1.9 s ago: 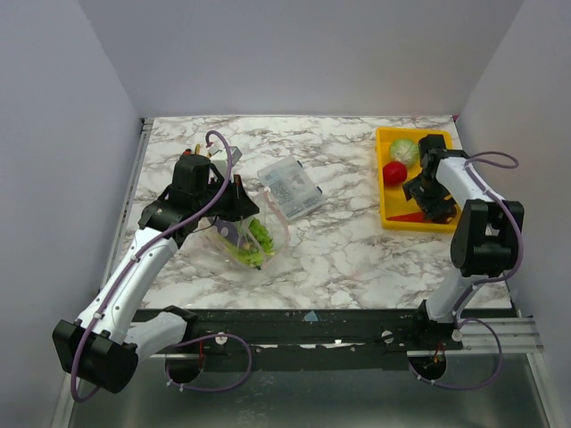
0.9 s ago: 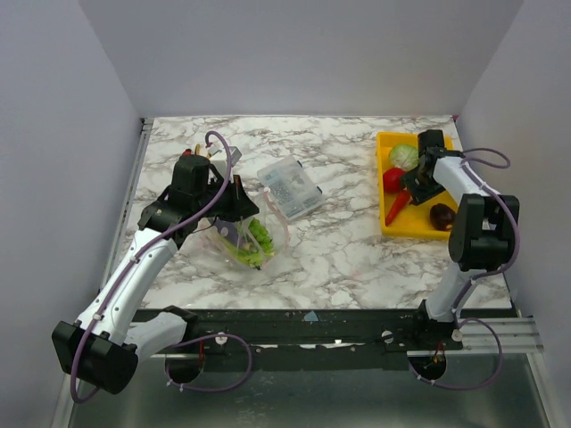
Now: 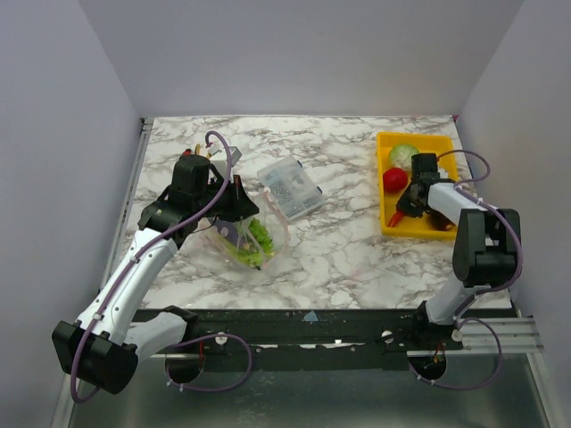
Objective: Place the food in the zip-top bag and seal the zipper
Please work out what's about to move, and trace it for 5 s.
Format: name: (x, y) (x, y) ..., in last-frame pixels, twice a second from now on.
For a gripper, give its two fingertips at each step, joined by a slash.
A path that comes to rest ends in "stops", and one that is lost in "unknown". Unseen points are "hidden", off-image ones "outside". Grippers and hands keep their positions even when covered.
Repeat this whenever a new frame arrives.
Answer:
orange carrot: (401, 210) (361, 207) (302, 211) (273, 234) (261, 234) (260, 235) (258, 235) (254, 235) stops
robot's right gripper: (403, 210)/(406, 212) (400, 165)/(404, 167) (295, 210)/(297, 209) (268, 235)/(271, 234) (255, 226)/(258, 226) (256, 237)/(267, 235) (257, 243)/(263, 241) (245, 233)/(252, 230) (252, 241)/(262, 237) (251, 236)/(256, 233) (256, 233)/(256, 233)

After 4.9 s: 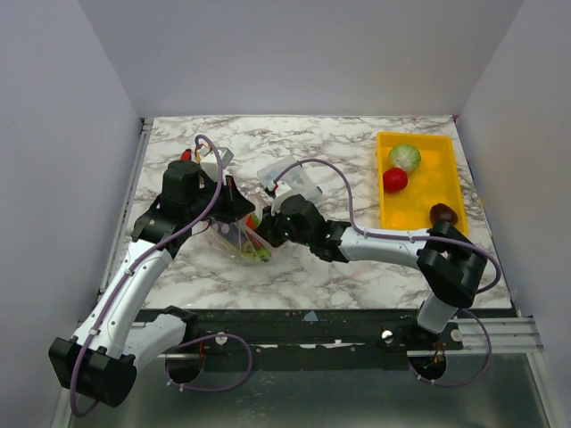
orange carrot: (254, 232) (253, 232) (248, 225) (246, 224) (242, 230) stops
robot's right gripper: (255, 233)/(255, 232) (250, 231)/(258, 227) (237, 226)/(244, 222) (253, 231)/(267, 224) (260, 221)/(275, 215) (312, 178)/(338, 176) (379, 167)/(402, 182) (388, 176)/(404, 196) (388, 173)/(401, 193) (396, 176)/(404, 191) (397, 173)/(408, 183)

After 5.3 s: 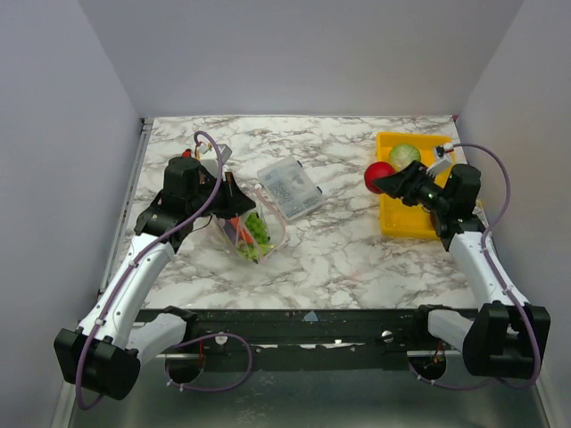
red tomato: (379, 177) (289, 210) (261, 216) (258, 225) (257, 233) (253, 230) (248, 228) (246, 232) (248, 224) (250, 216) (247, 214)
robot's right gripper: (374, 181)/(384, 186) (283, 223)/(288, 216) (260, 227)/(271, 223) (248, 218)/(268, 213) (259, 229)/(277, 222) (246, 218)/(257, 216) (255, 213)/(271, 209) (255, 236)/(263, 232) (250, 237)/(254, 235) (240, 218)/(248, 215) (240, 214)/(248, 211)

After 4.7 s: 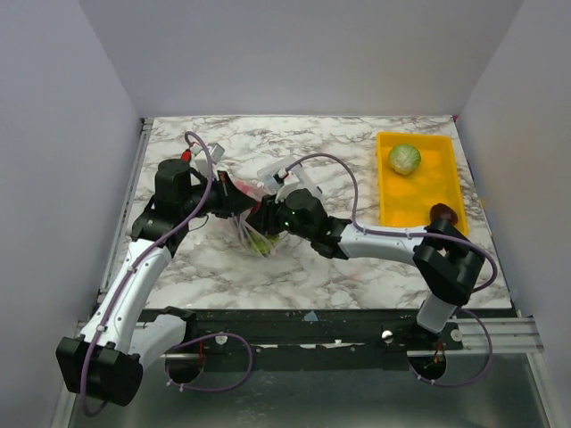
red tomato: (251, 214) (245, 214) (241, 213) stops
green cabbage: (404, 159) (404, 159) (404, 159) (404, 159) (404, 159) (402, 156) (399, 152) (396, 147) (306, 199) (268, 218) (250, 227)
robot's right gripper: (247, 219)/(255, 216) (241, 214)/(249, 211) (269, 219)/(286, 213) (357, 157)/(385, 167) (407, 152)/(418, 174) (403, 151)/(410, 173) (402, 159)/(404, 166) (397, 154)/(398, 155) (305, 204)/(307, 203) (272, 228)/(275, 227) (254, 235)/(257, 233)

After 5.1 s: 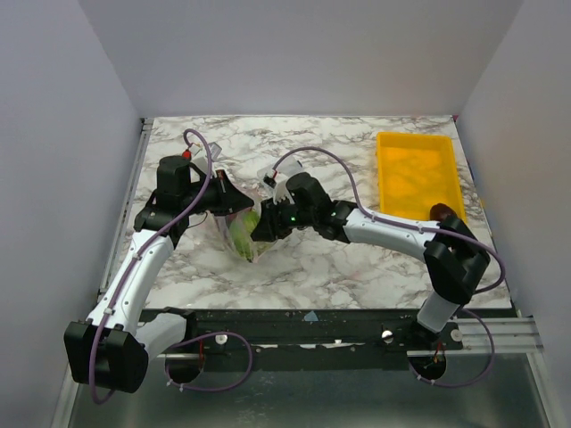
red tomato: (238, 212) hidden hidden hidden (251, 214) (249, 236) (222, 207) hidden (236, 220) (233, 229) (233, 229)
green cabbage: (247, 229) (246, 226) (247, 227) (248, 227) (248, 228) (258, 242) (242, 228) (236, 235) (231, 238) stops
clear zip-top bag: (248, 224) (249, 223) (249, 223) (250, 223) (250, 224) (262, 235) (243, 224) (240, 226) (237, 230) (241, 242) (240, 241)
green grapes: (254, 234) (256, 234) (257, 232) (258, 231) (261, 232) (275, 245) (256, 229) (249, 238) (246, 246) (250, 252) (249, 252)
robot's left gripper: (253, 201)/(253, 201) (253, 200)/(253, 200) (253, 200)/(253, 200) (253, 200)/(253, 200) (246, 194)/(246, 194) (246, 211)/(246, 211) (239, 201)/(239, 201) (238, 200)/(238, 200) (238, 198)/(239, 197) (236, 201)/(249, 196) (236, 192)/(251, 188)
robot's right gripper: (253, 236)/(259, 233) (251, 232)/(270, 226) (263, 227)/(287, 220) (271, 227)/(278, 225) (260, 209)/(260, 209) (266, 218)/(266, 218) (258, 211)/(258, 211) (252, 215)/(252, 215) (240, 227)/(240, 227) stops

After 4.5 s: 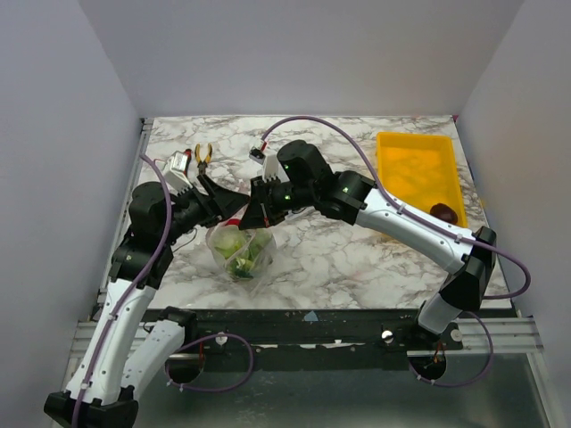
orange carrot: hidden hidden hidden hidden hidden (288, 241) (297, 254) (302, 255) (307, 257) (311, 258) (313, 259)
red tomato: (233, 229) (233, 229) (232, 229) (232, 228) (244, 223) (278, 235) (284, 243) (289, 243) (294, 242) (299, 241) (301, 241)
green cabbage: (228, 241) (228, 241) (229, 241) (233, 241) (240, 242) (252, 249) (253, 255) (257, 251) (260, 248) (263, 244) (264, 244)
clear zip-top bag: (241, 242) (240, 241) (240, 240) (242, 239) (246, 243) (259, 252) (262, 256) (267, 254) (273, 252) (278, 250) (280, 250)
green grapes: (250, 252) (249, 252) (250, 253) (252, 253) (259, 253) (276, 261) (279, 270) (282, 269) (283, 267) stops
robot's left gripper: (236, 201)/(249, 196) (237, 192)/(251, 189) (244, 188)/(245, 188) (231, 188)/(232, 188) (254, 193)/(254, 193) (277, 215)/(277, 215) (282, 226)/(282, 226) (272, 217)/(282, 231) (261, 211)/(276, 226) (269, 219)/(269, 219) (272, 224)/(272, 224)
robot's right gripper: (240, 227)/(240, 227) (239, 227)/(239, 227) (239, 227)/(240, 227) (231, 240)/(252, 223) (277, 197)/(302, 181) (285, 228)/(292, 209) (286, 232)/(285, 226) (281, 228)/(281, 228) (279, 222)/(279, 222) (283, 223)/(284, 222) (287, 216)/(290, 205)

